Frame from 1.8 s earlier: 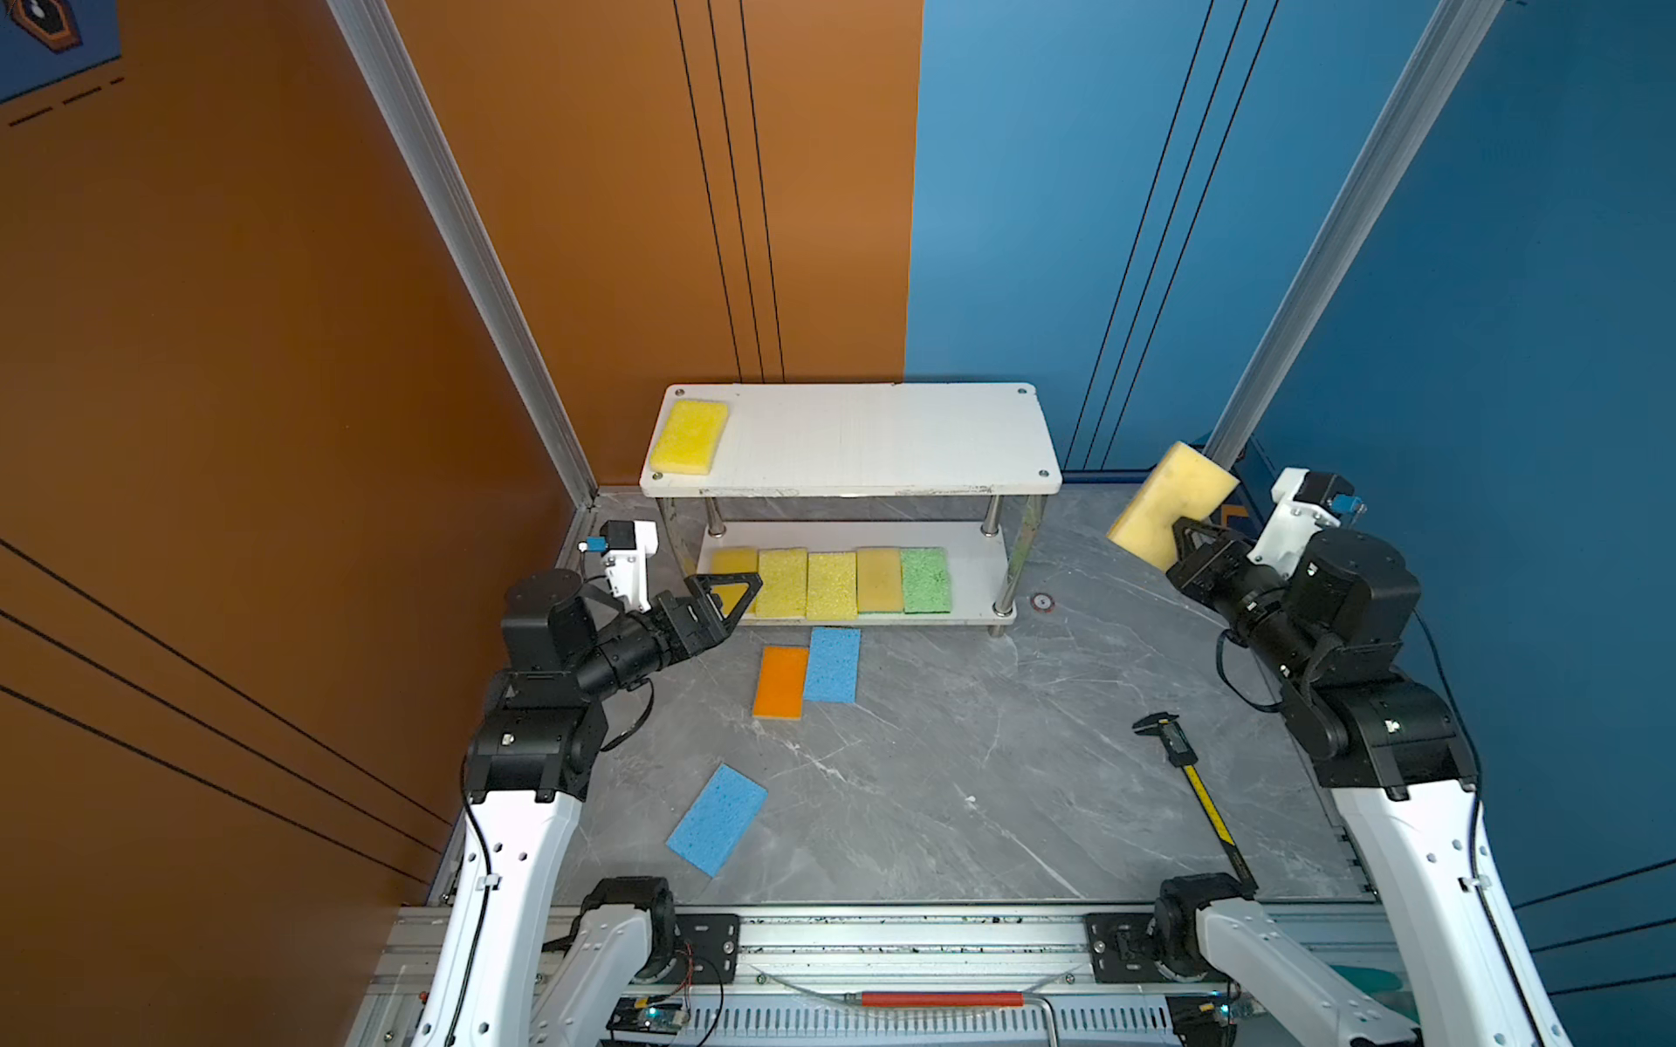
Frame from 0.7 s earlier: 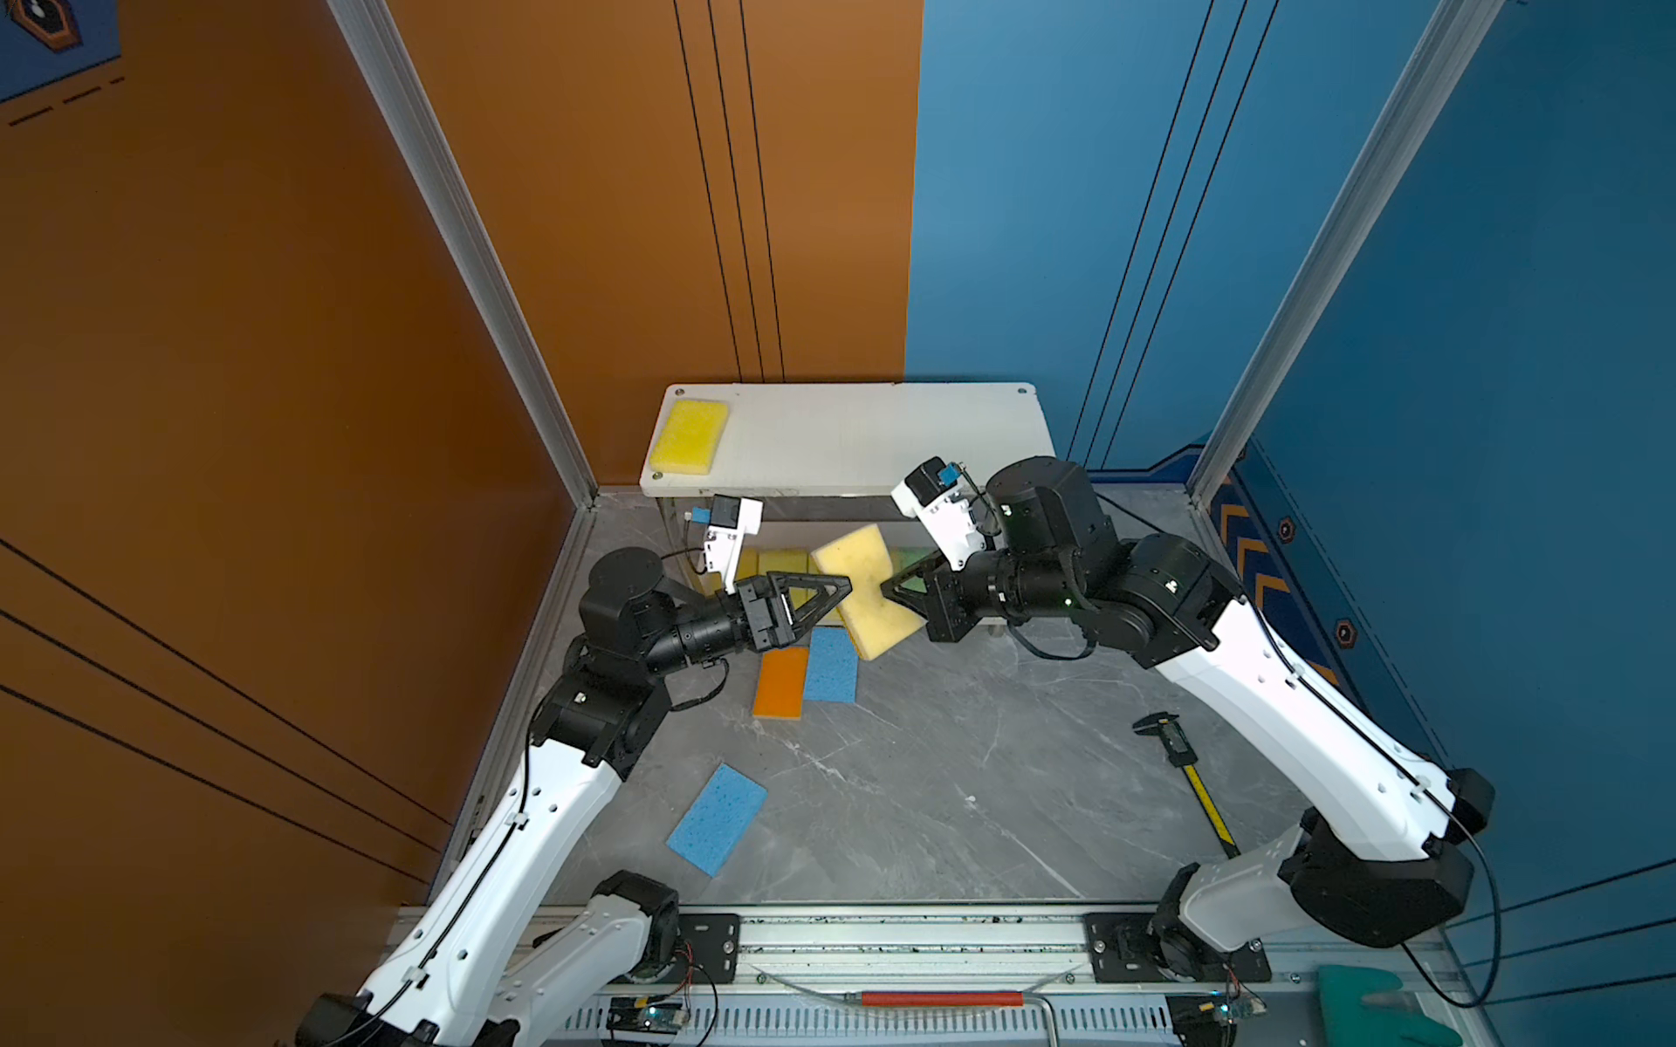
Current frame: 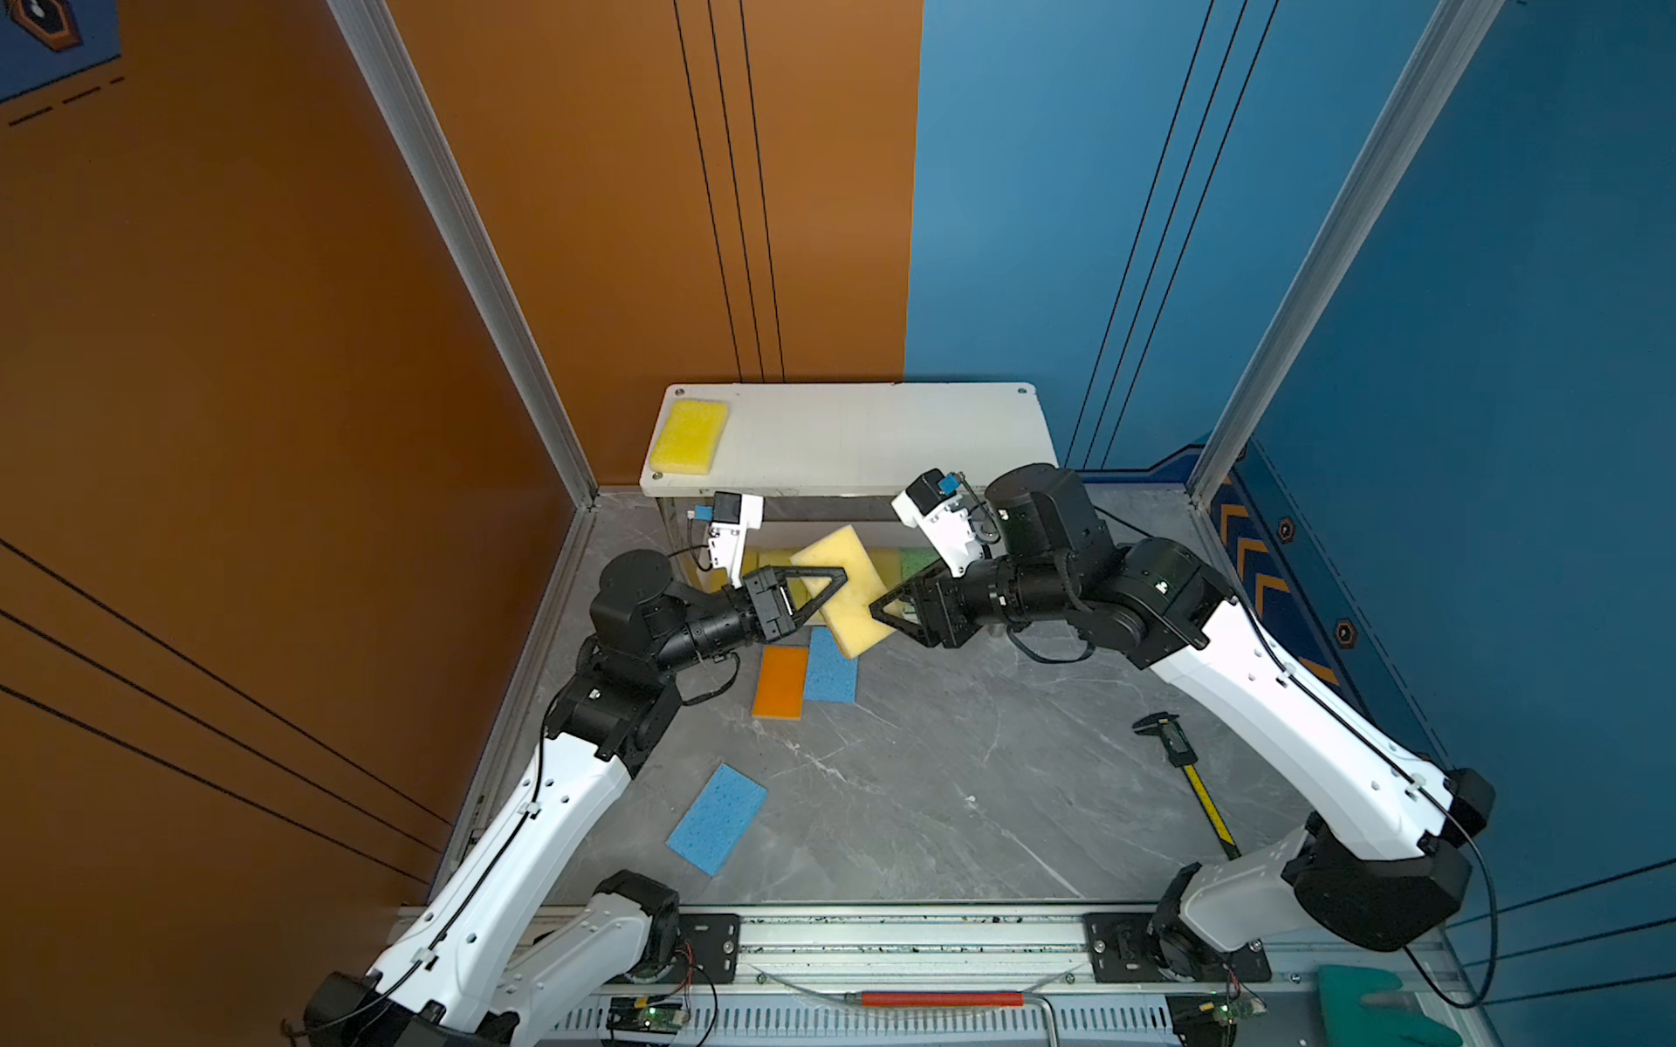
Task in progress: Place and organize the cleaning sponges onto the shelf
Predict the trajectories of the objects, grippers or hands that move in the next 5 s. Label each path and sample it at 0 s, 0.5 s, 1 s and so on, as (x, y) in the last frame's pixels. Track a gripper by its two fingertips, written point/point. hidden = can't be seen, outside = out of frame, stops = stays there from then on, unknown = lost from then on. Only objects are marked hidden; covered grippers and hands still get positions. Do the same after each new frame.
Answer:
pale yellow sponge: (846, 589) (841, 581) (841, 579) (866, 526) (847, 446) (802, 425) (754, 419) (749, 439) stops
robot's left gripper: (841, 575)/(843, 575) (838, 566)/(839, 565) (836, 565)/(837, 564) (773, 572)/(799, 570) (688, 654)/(749, 649) (653, 684)/(726, 681) stops
robot's right gripper: (874, 610)/(897, 595) (885, 616)/(900, 609) (890, 608)/(891, 608) (911, 571)/(912, 571) (890, 486)/(891, 487) (809, 458)/(810, 458) (781, 463)/(782, 464) (774, 472)/(775, 473) (757, 465)/(775, 478) (753, 463)/(772, 476) (764, 498)/(800, 504)

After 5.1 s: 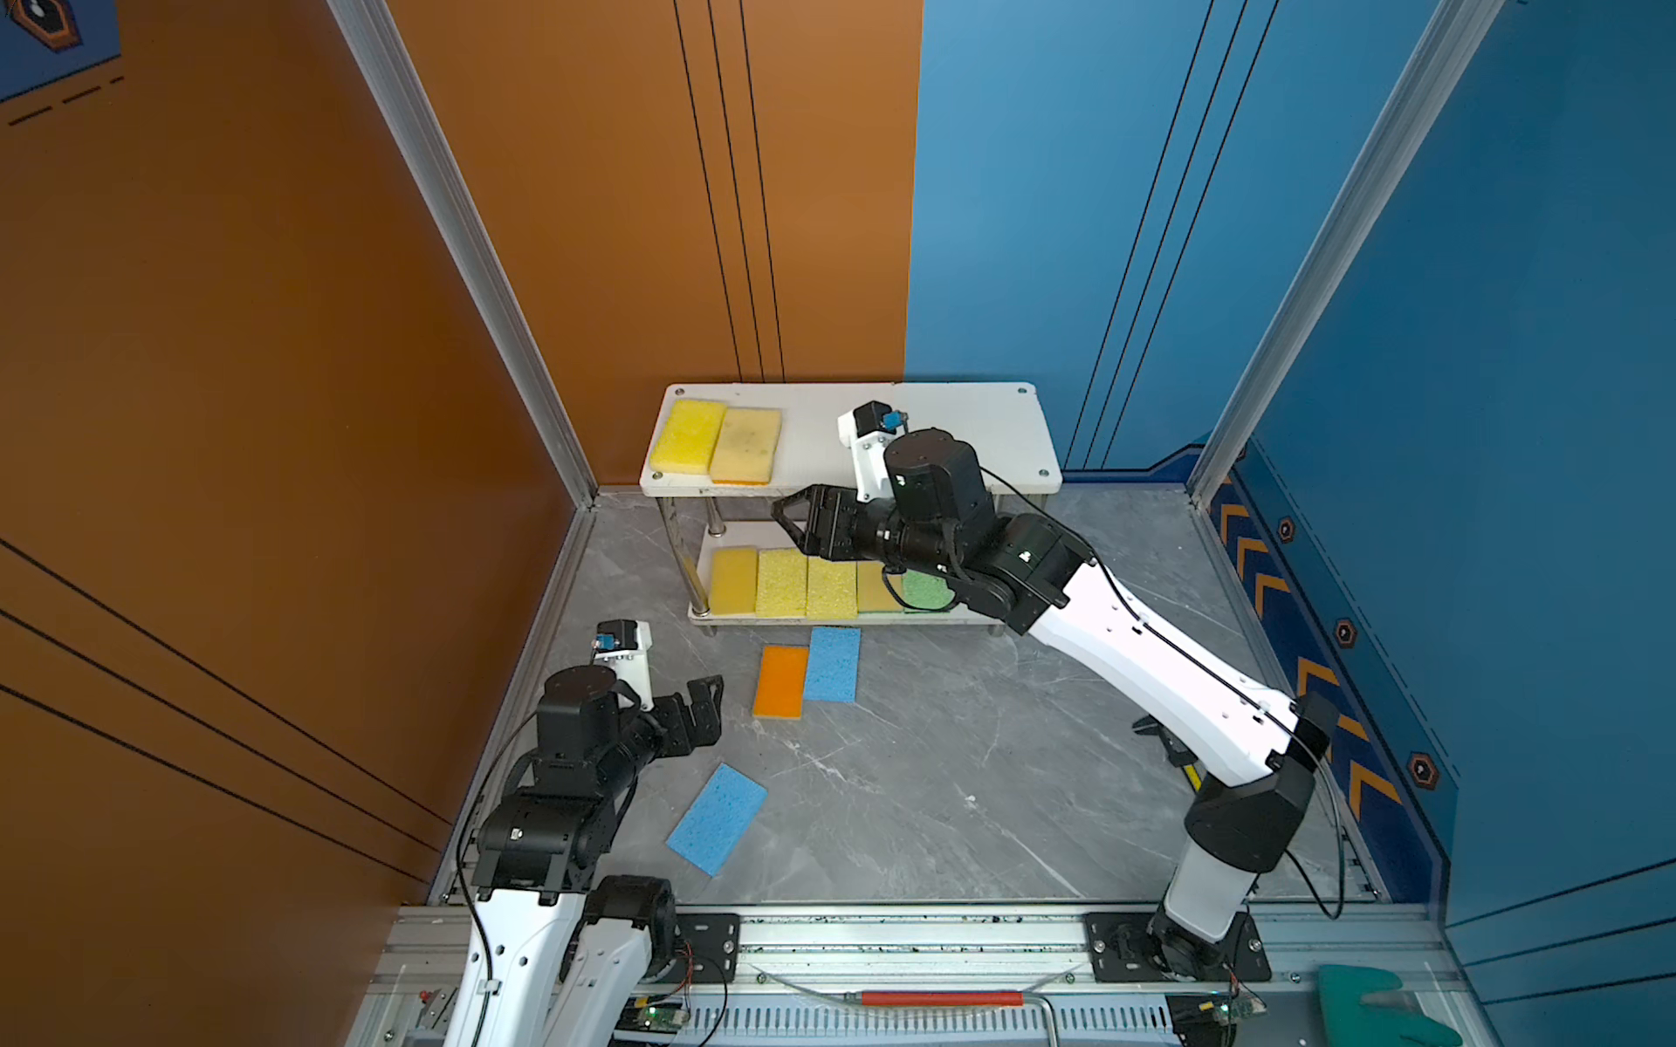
blue sponge: (833, 665) (833, 665) (833, 665) (833, 665) (833, 665) (833, 665) (833, 665) (833, 665) (858, 682) (878, 677) (869, 668)
robot's left gripper: (650, 690)/(721, 682) (675, 690)/(740, 684) (698, 694)/(757, 688) (705, 700)/(763, 692) (705, 699)/(763, 691) (705, 699)/(763, 691) (705, 698)/(763, 690) (705, 698)/(763, 690) (706, 698)/(763, 690) (722, 689)/(769, 673) (773, 666)/(797, 645)
robot's right gripper: (776, 508)/(815, 511) (844, 610)/(896, 599) (856, 653)/(908, 644) (849, 675)/(902, 669) (840, 693)/(890, 687) (838, 692)/(879, 691) (837, 677)/(865, 678) (842, 674)/(856, 675) (870, 686)/(871, 686) (901, 689)/(903, 689) (897, 679)/(898, 679)

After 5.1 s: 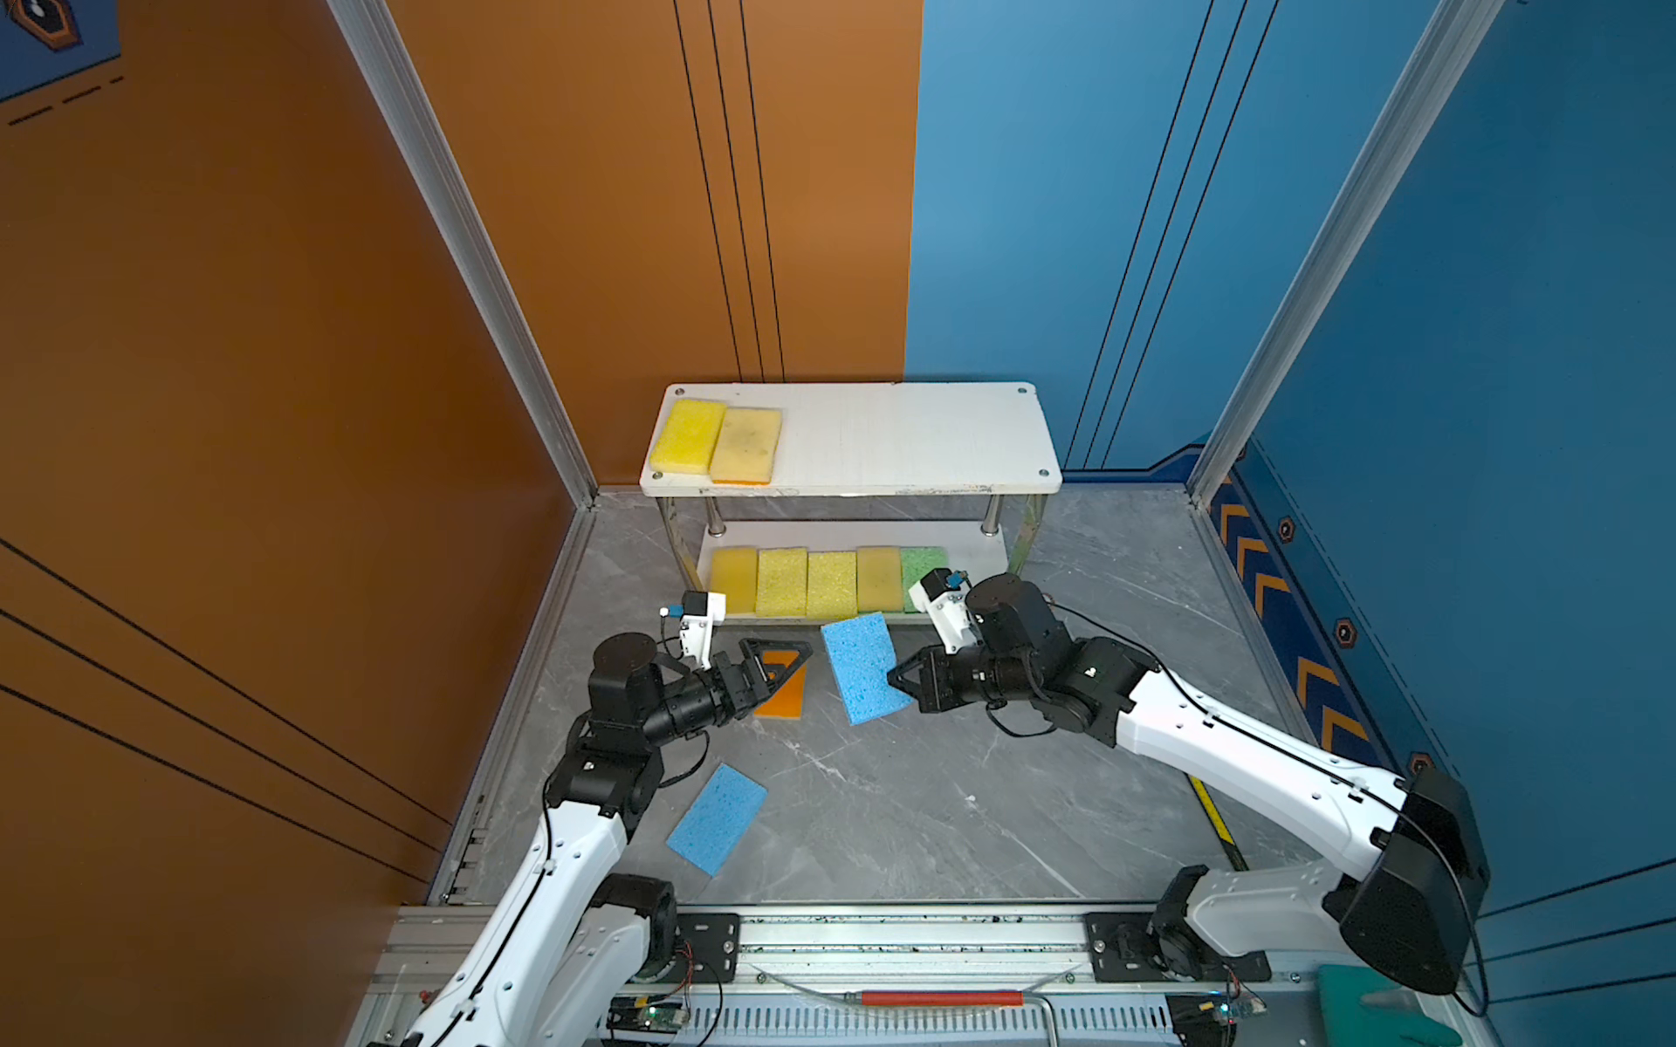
blue sponge: (867, 667) (835, 683) (831, 681) (825, 679) (818, 675) (813, 672) (812, 671) (812, 673) (837, 623) (865, 565) (881, 498)
robot's left gripper: (786, 669)/(809, 650) (808, 665)/(822, 653) (814, 662)/(819, 657) (815, 661)/(816, 660) (808, 657)/(809, 657) (799, 652)/(799, 651) (800, 654)/(800, 653) (800, 655)/(801, 654) (794, 658)/(799, 652) (739, 636)/(759, 619) (689, 657)/(743, 648)
robot's right gripper: (890, 679)/(891, 679) (861, 690)/(862, 690) (856, 688)/(856, 688) (850, 691)/(865, 686) (848, 702)/(871, 698) (845, 708)/(866, 706) (844, 711)/(863, 708) (849, 710)/(855, 709) (852, 710)/(853, 709) (895, 673)/(896, 673) (916, 536)/(917, 536)

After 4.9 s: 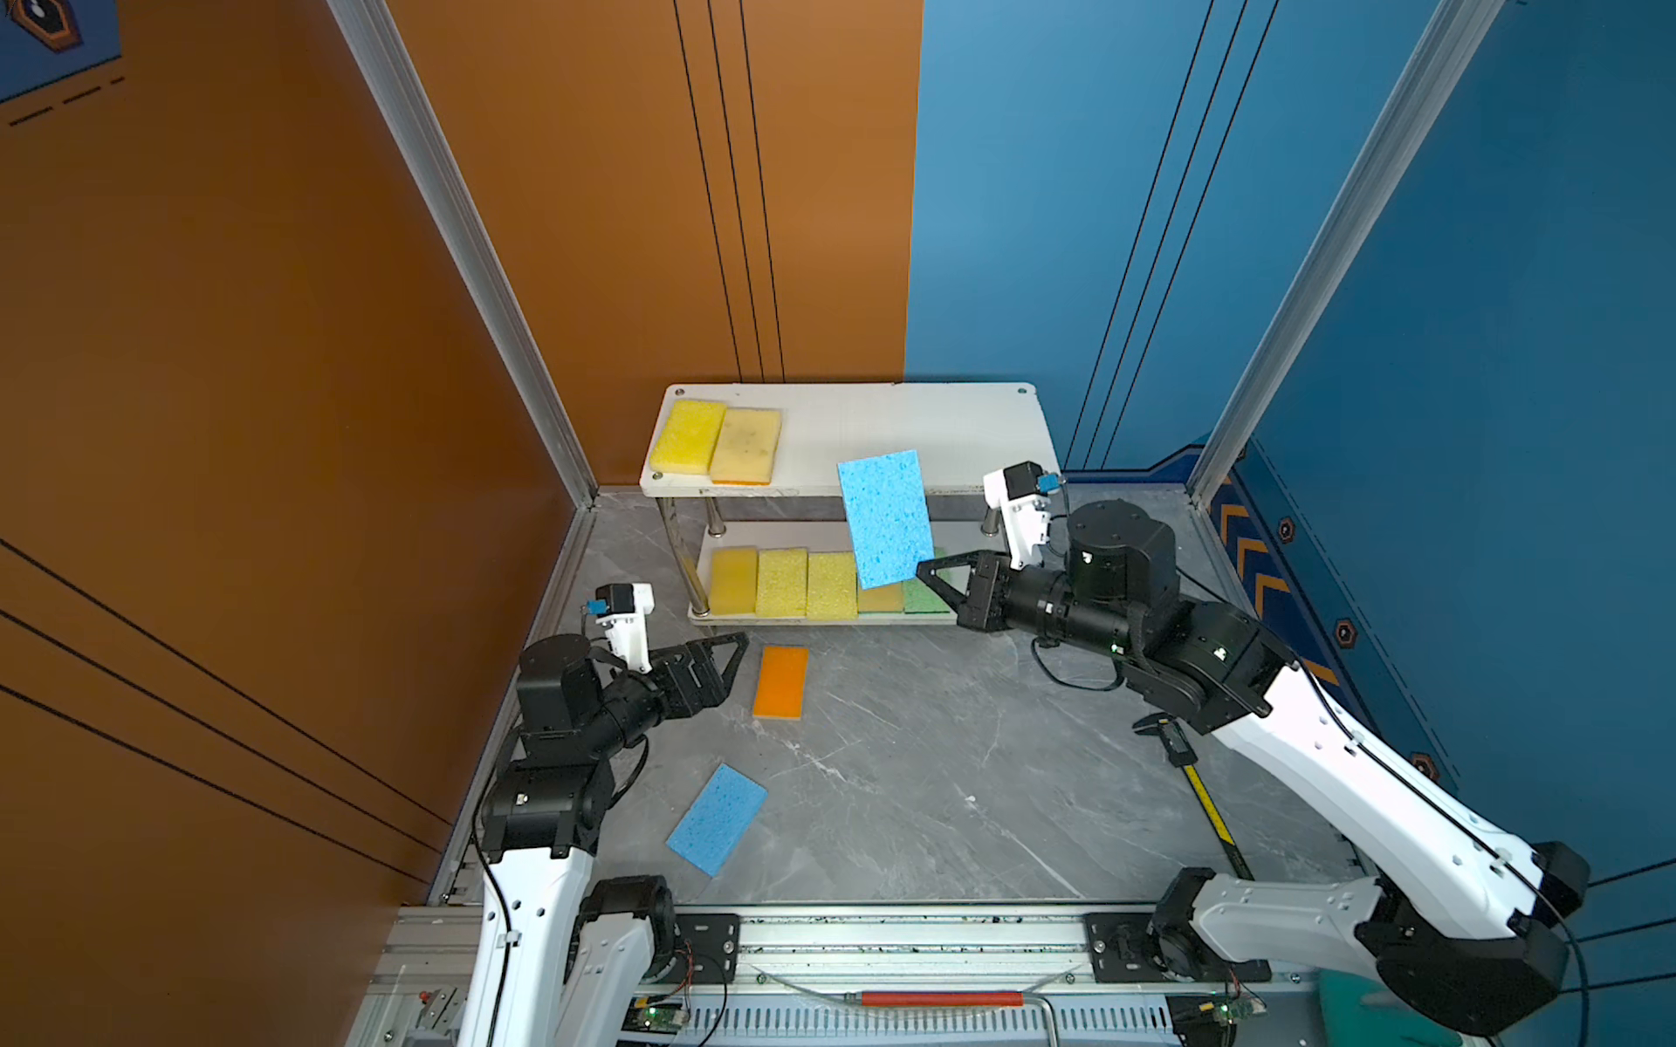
blue sponge: (888, 518) (854, 416) (812, 440) stops
robot's left gripper: (693, 649)/(744, 639) (682, 667)/(739, 659) (680, 667)/(737, 659) (680, 667)/(737, 660) (680, 667)/(737, 660) (680, 667)/(737, 660) (680, 667)/(737, 660) (681, 668)/(738, 659) (730, 706)/(785, 694) (745, 691)/(789, 685) (753, 694)/(787, 689)
robot's right gripper: (920, 568)/(921, 568) (876, 465)/(877, 466) (833, 482)/(834, 483) (822, 467)/(834, 478) (817, 460)/(835, 477) (813, 456)/(837, 477) (821, 459)/(850, 483) (831, 567)/(875, 573) (881, 664)/(933, 662) (877, 684)/(927, 682) (887, 682)/(936, 680)

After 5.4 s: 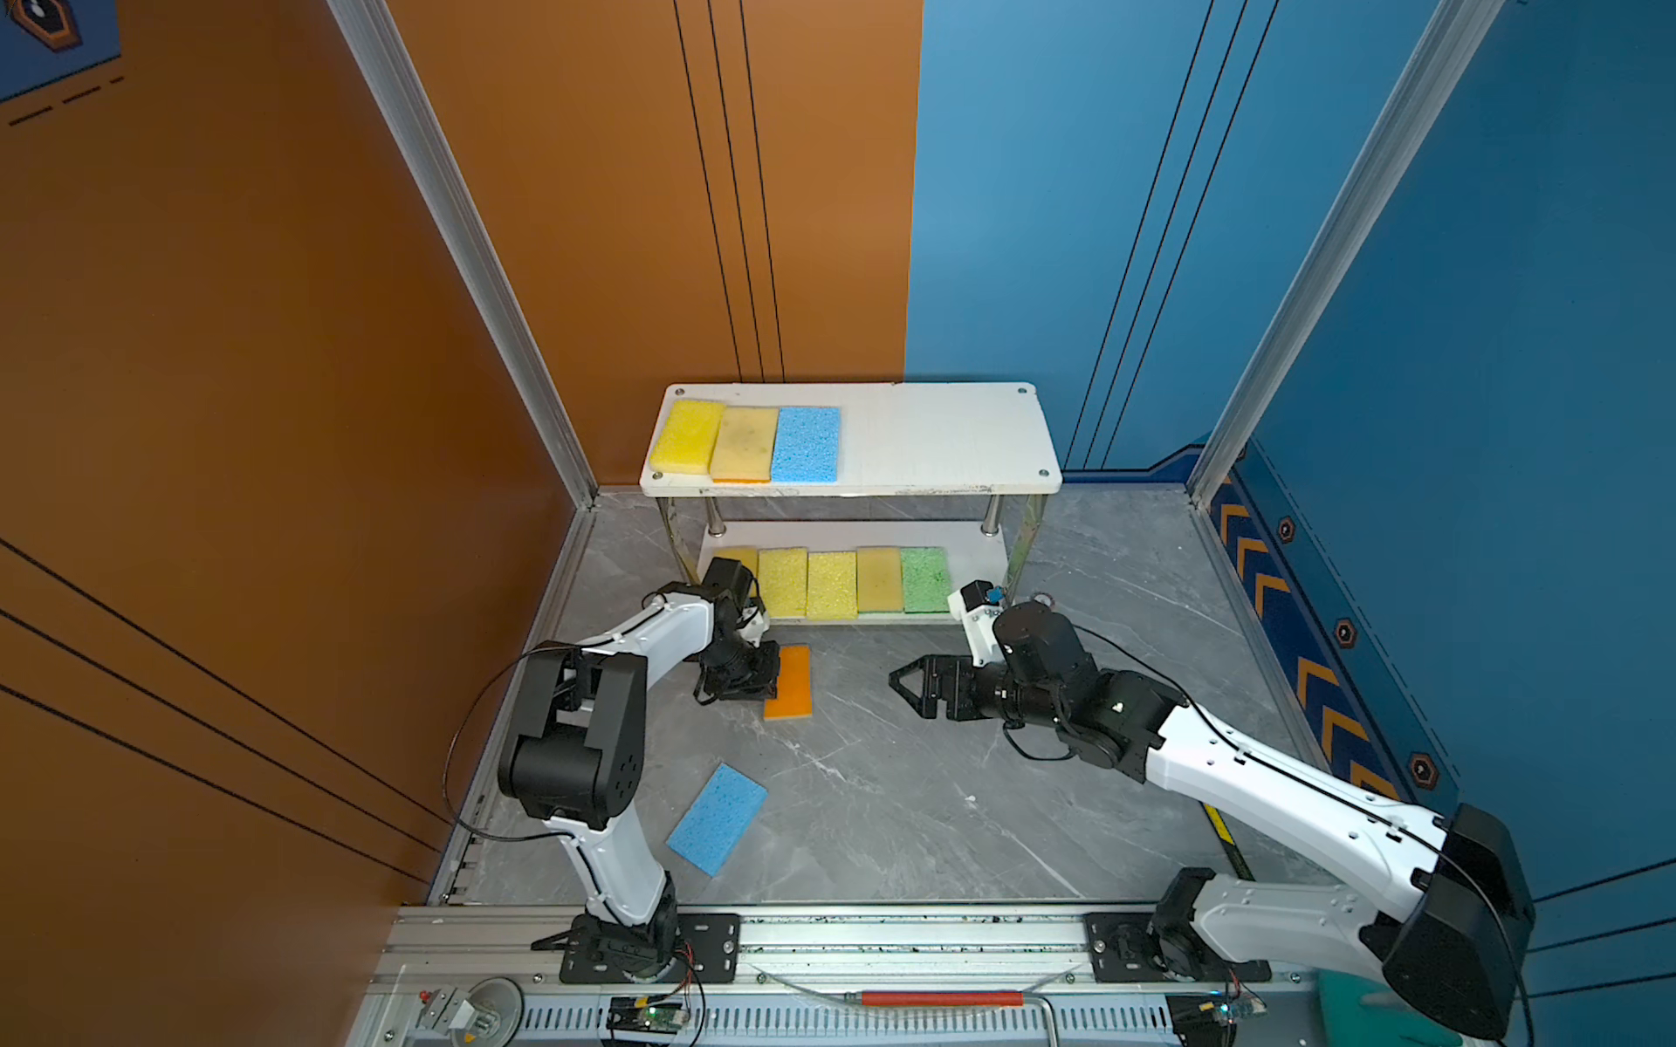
orange sponge: (788, 683) (808, 685) (827, 687) (843, 688) (843, 688) (843, 688) (843, 688) (850, 681) (868, 653) (898, 560) (904, 436)
robot's left gripper: (767, 696)/(776, 694) (804, 710)/(806, 710) (830, 716)/(832, 715) (832, 712)/(833, 712) (832, 712)/(833, 711) (832, 712)/(833, 711) (832, 712)/(833, 711) (820, 713)/(841, 703) (760, 678)/(791, 658) (711, 649)/(752, 635) (700, 688)/(749, 677)
robot's right gripper: (892, 679)/(940, 678) (882, 691)/(927, 690) (865, 715)/(898, 713) (867, 717)/(891, 716) (870, 720)/(888, 720) (869, 719)/(883, 719) (875, 721)/(877, 720) (879, 715)/(881, 715) (903, 704)/(904, 704) (932, 615)/(933, 614) (925, 473)/(926, 473)

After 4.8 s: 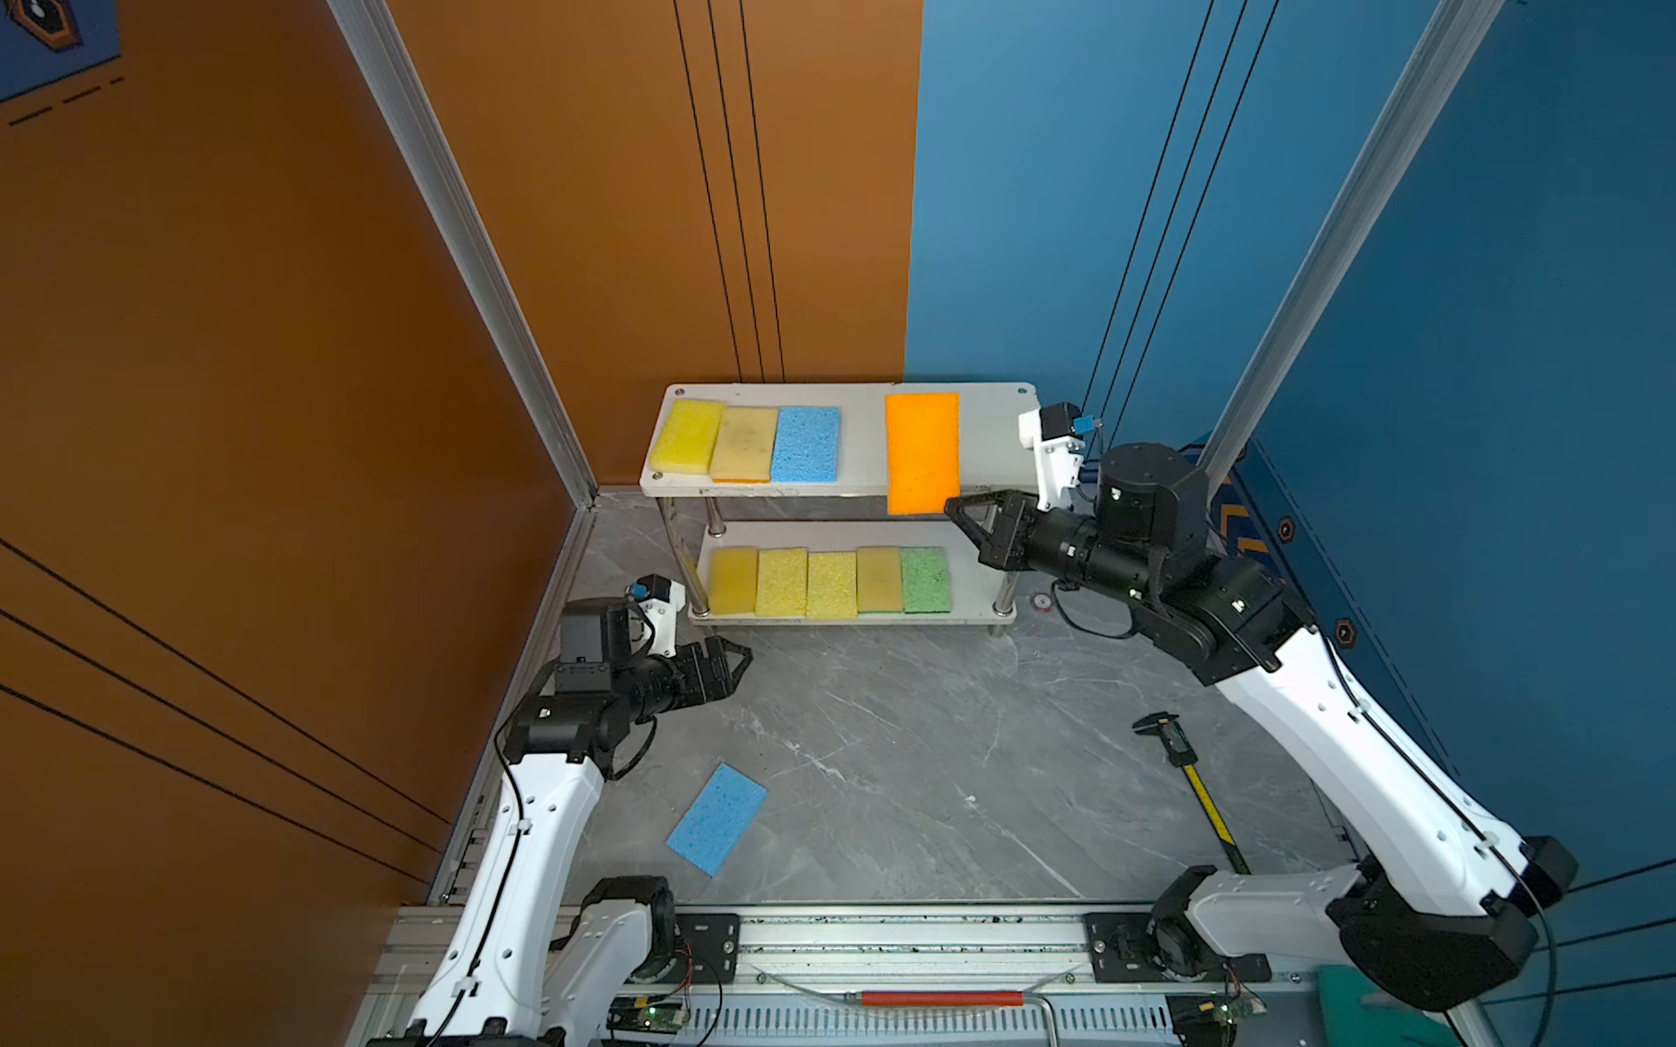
orange sponge: (922, 453) (877, 411) (872, 416) (877, 419) (870, 429) stops
robot's right gripper: (947, 506)/(948, 506) (899, 459)/(900, 460) (896, 460)/(897, 461) (899, 463)/(899, 463) (894, 470)/(895, 471) (885, 460)/(897, 469) (882, 460)/(898, 471) (893, 463)/(898, 467) (893, 452)/(919, 467) (894, 427)/(921, 443) (877, 416)/(902, 431)

